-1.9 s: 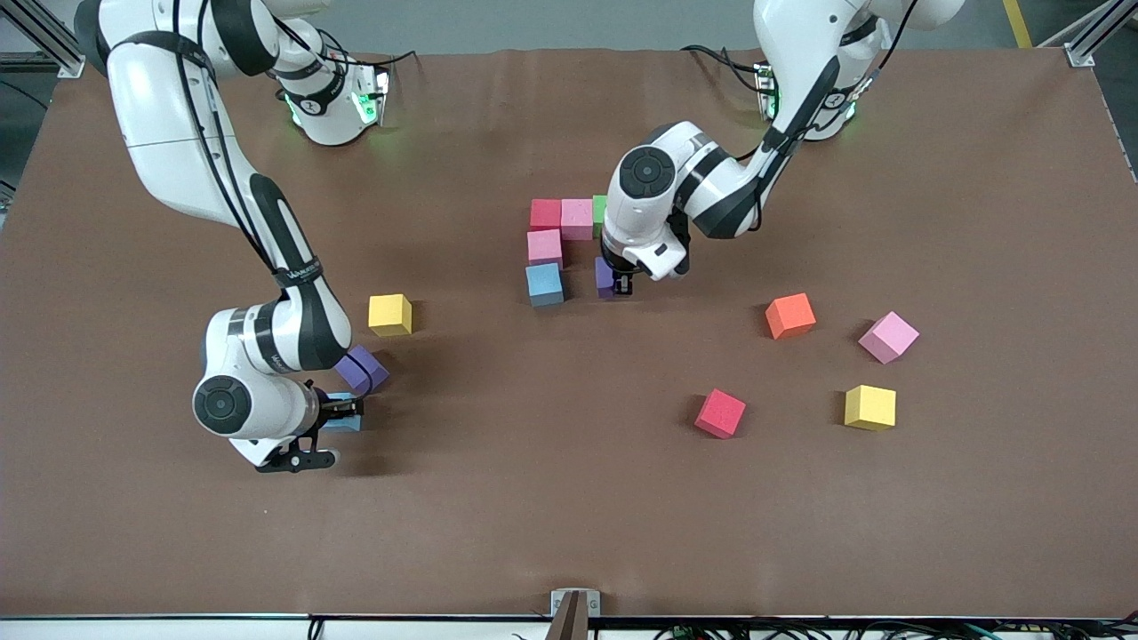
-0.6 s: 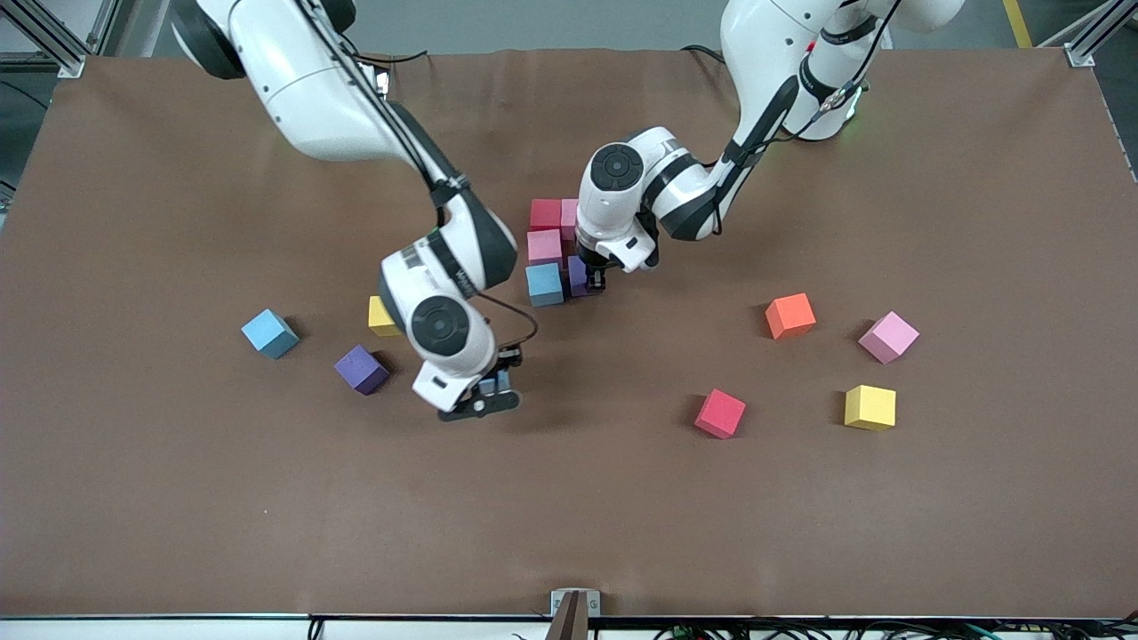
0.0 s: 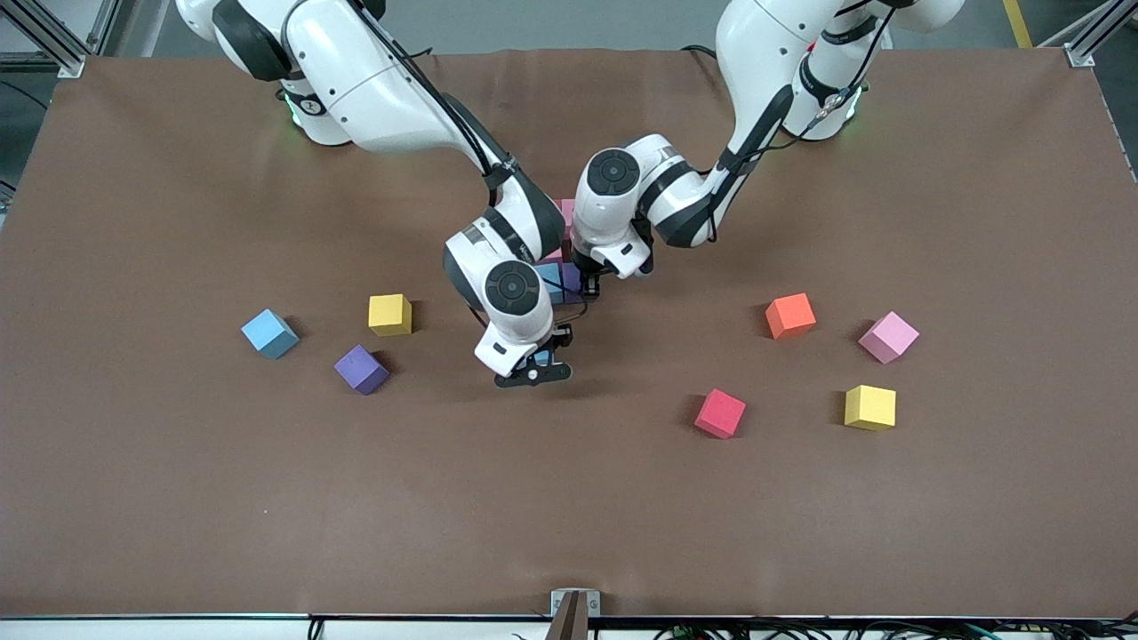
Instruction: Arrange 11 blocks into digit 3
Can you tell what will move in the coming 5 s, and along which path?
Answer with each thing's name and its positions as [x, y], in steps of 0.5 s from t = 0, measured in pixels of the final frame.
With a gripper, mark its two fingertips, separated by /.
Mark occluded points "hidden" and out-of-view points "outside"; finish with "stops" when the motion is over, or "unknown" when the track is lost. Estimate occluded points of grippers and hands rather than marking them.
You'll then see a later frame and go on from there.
blue cube: [537, 350] [519, 370] [496, 383] [497, 382] [501, 380] [523, 363] [546, 341] [548, 332] [551, 324] [551, 318] [549, 314]
red cube: [720, 414] [720, 414] [720, 414] [720, 414] [720, 414] [720, 414] [720, 414] [720, 414] [720, 414] [716, 413] [700, 392]
robot's left gripper: [584, 294]/[583, 269] [583, 295]/[582, 270] [582, 296]/[581, 272] [583, 302]/[582, 264] [587, 295]/[586, 253] [623, 299]/[625, 254] [713, 388]/[718, 338] [727, 436]/[735, 387] [727, 441]/[736, 394] [723, 435]/[729, 401] [711, 409]/[713, 381]
robot's right gripper: [521, 352]/[550, 348] [503, 363]/[533, 361] [477, 378]/[507, 376] [480, 376]/[510, 374] [482, 375]/[512, 373] [508, 358]/[538, 357] [530, 337]/[560, 336] [533, 328]/[562, 327] [536, 322]/[564, 319] [535, 319]/[563, 314] [533, 315]/[562, 310]

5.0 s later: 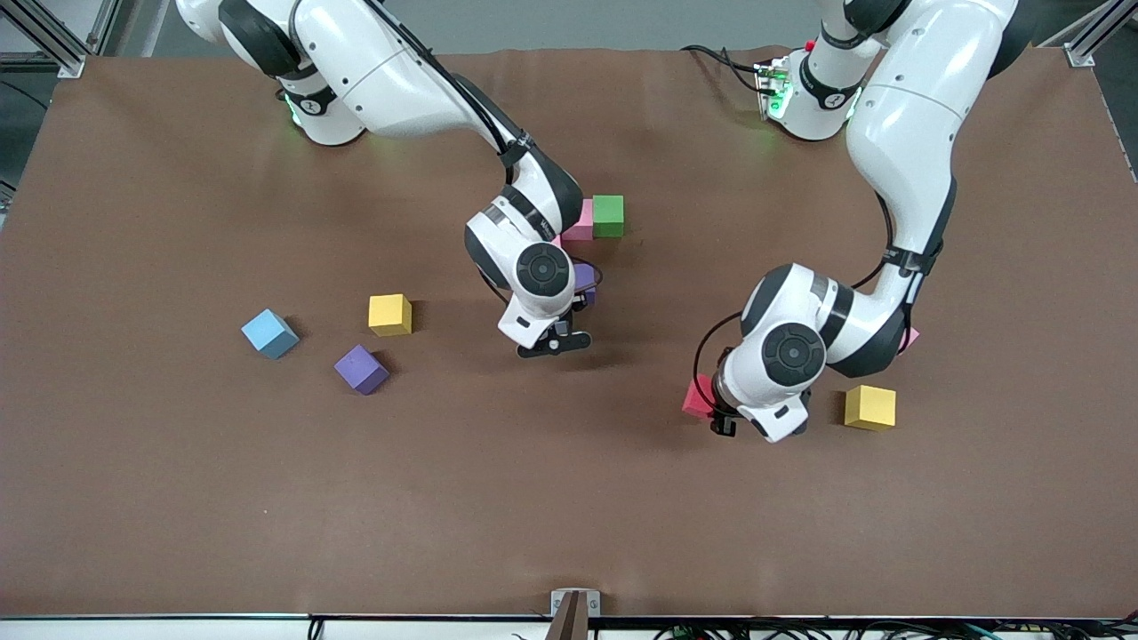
red cube: [704, 398] [662, 336] [642, 300] [632, 287] [626, 286] [621, 285] [615, 284] stops
robot's left gripper: [713, 415]/[716, 386] [671, 351]/[668, 323] [655, 310]/[648, 284] [641, 295]/[633, 271] [629, 295]/[621, 271] [629, 298]/[622, 274] [624, 294]/[617, 271] [621, 295]/[615, 272] [619, 295]/[612, 272] [620, 303]/[609, 262] [626, 305]/[613, 263]
robot's right gripper: [534, 316]/[562, 311] [533, 313]/[561, 309] [533, 311]/[561, 309] [532, 311]/[562, 309] [521, 316]/[567, 314] [445, 344]/[497, 339] [354, 367]/[403, 350] [337, 393]/[376, 362] [339, 378]/[374, 346] [342, 386]/[376, 353] [351, 383]/[372, 362]

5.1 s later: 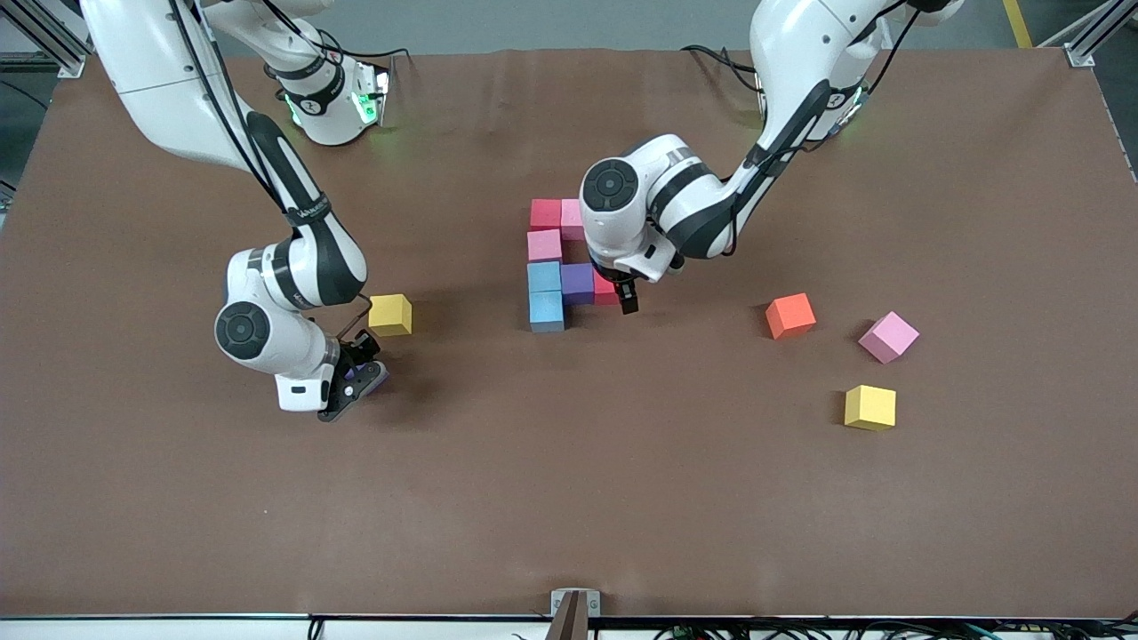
purple cube: [361, 370] [371, 373] [460, 366] [521, 366] [542, 363] [549, 353] stops
orange cube: [789, 316] [789, 316] hidden [789, 316] [789, 316] [789, 316] [789, 316] [788, 317] [786, 318] [778, 324] [731, 336]
robot's left gripper: [626, 304]/[614, 262] [654, 319]/[640, 271] [712, 363]/[716, 309] [788, 393]/[810, 344] [835, 390]/[872, 354] [813, 365]/[855, 343] [796, 341]/[837, 324] [782, 329]/[823, 314] [775, 325]/[804, 315] [771, 333]/[793, 322] [726, 345]/[745, 329]
robot's right gripper: [351, 383]/[372, 362] [357, 379]/[381, 362] [448, 363]/[477, 356] [510, 366]/[538, 365] [529, 361]/[556, 358] [539, 354]/[566, 348] stops

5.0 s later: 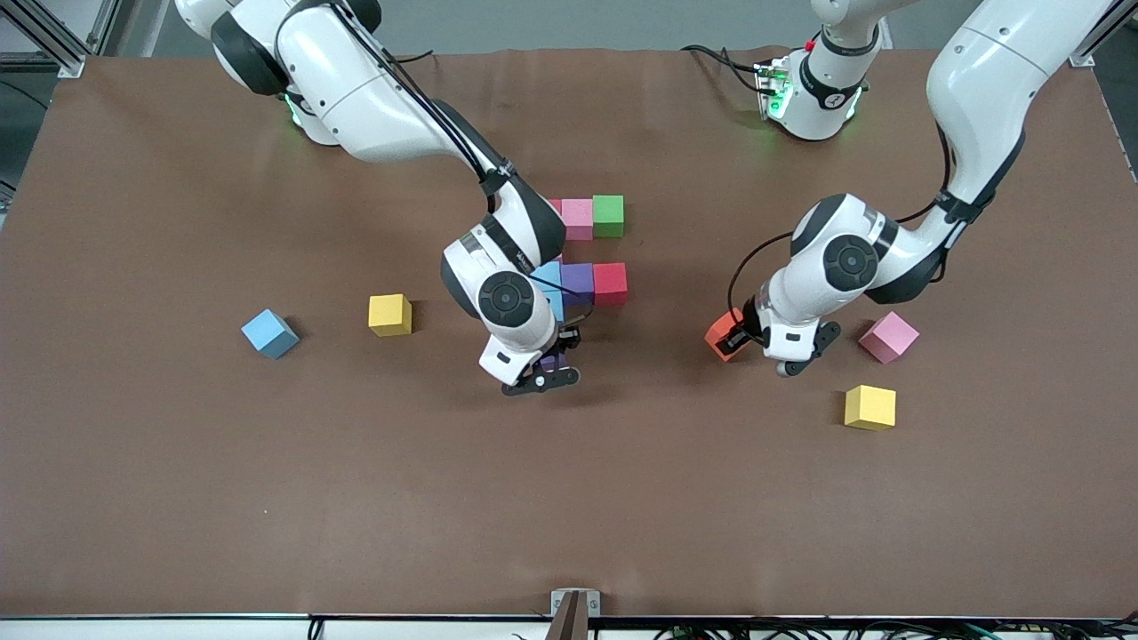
orange cube: [729, 336] [686, 329] [670, 328] [642, 340] [615, 343] [600, 345] [590, 345] [584, 344] stops
robot's left gripper: [724, 346]/[743, 329] [680, 343]/[695, 322] [667, 344]/[678, 321] [643, 356]/[649, 330] [615, 358]/[616, 332] [604, 359]/[603, 333] [593, 358]/[592, 332] [587, 358]/[586, 332] stops
robot's right gripper: [534, 355]/[561, 349] [533, 355]/[560, 349] [521, 357]/[567, 348] [471, 339]/[525, 332] [312, 248]/[379, 249] [171, 204]/[240, 204] [104, 208]/[172, 209] [81, 210]/[151, 212] [57, 222]/[130, 223] stops

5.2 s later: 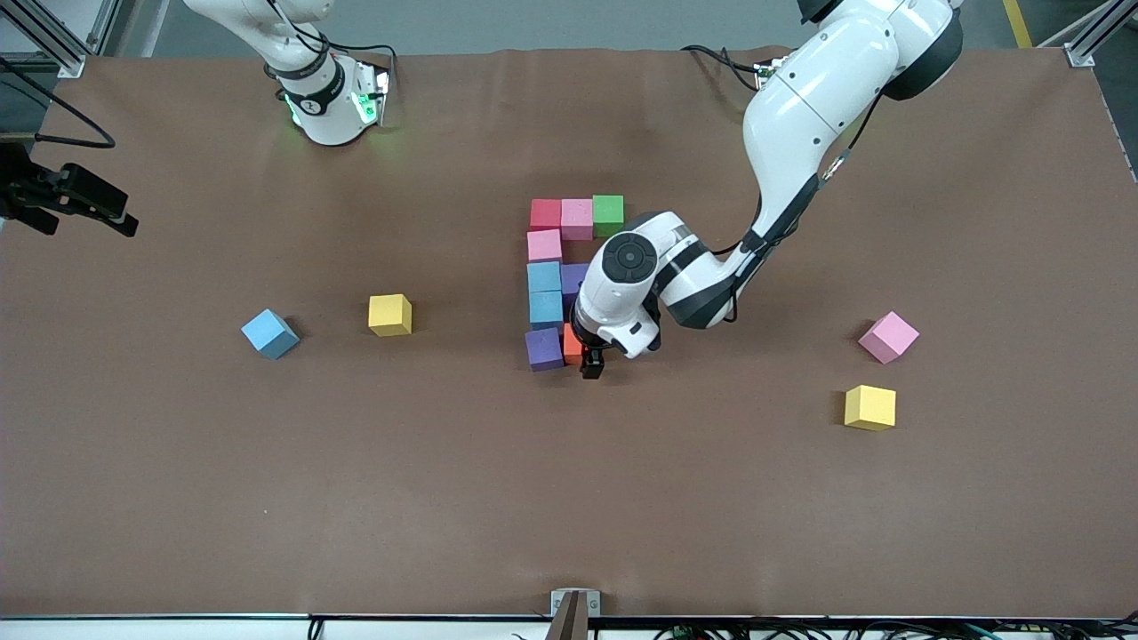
yellow cube: [870, 407] [870, 407] [870, 407] [870, 407] [870, 407] [870, 407] [869, 407] [868, 407] [856, 408] [829, 409] [772, 396]
robot's left gripper: [584, 369]/[582, 325] [585, 363]/[584, 317] [643, 376]/[647, 326] [752, 404]/[771, 354] [827, 415]/[865, 379] [868, 432]/[915, 413] [868, 428]/[920, 428] [856, 413]/[906, 419] [852, 414]/[891, 418] [834, 419]/[862, 418] [765, 413]/[790, 401]

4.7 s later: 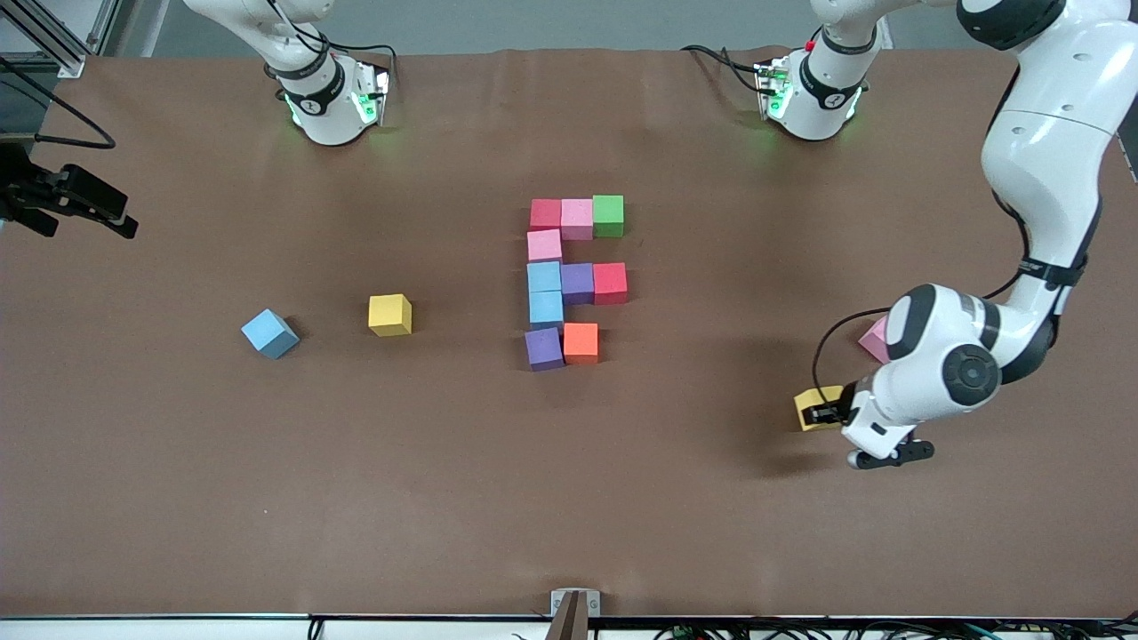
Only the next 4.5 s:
yellow cube: [820, 409] [745, 390] [681, 369] [653, 371] [637, 368] [620, 356] [617, 352] stops
robot's left gripper: [811, 420]/[838, 415] [737, 406]/[761, 391] [677, 386]/[694, 365] [657, 389]/[664, 363] [648, 385]/[646, 357] [627, 370]/[624, 343] [625, 367]/[622, 341] [622, 362]/[619, 335] [622, 363]/[619, 328] [636, 368]/[633, 321]

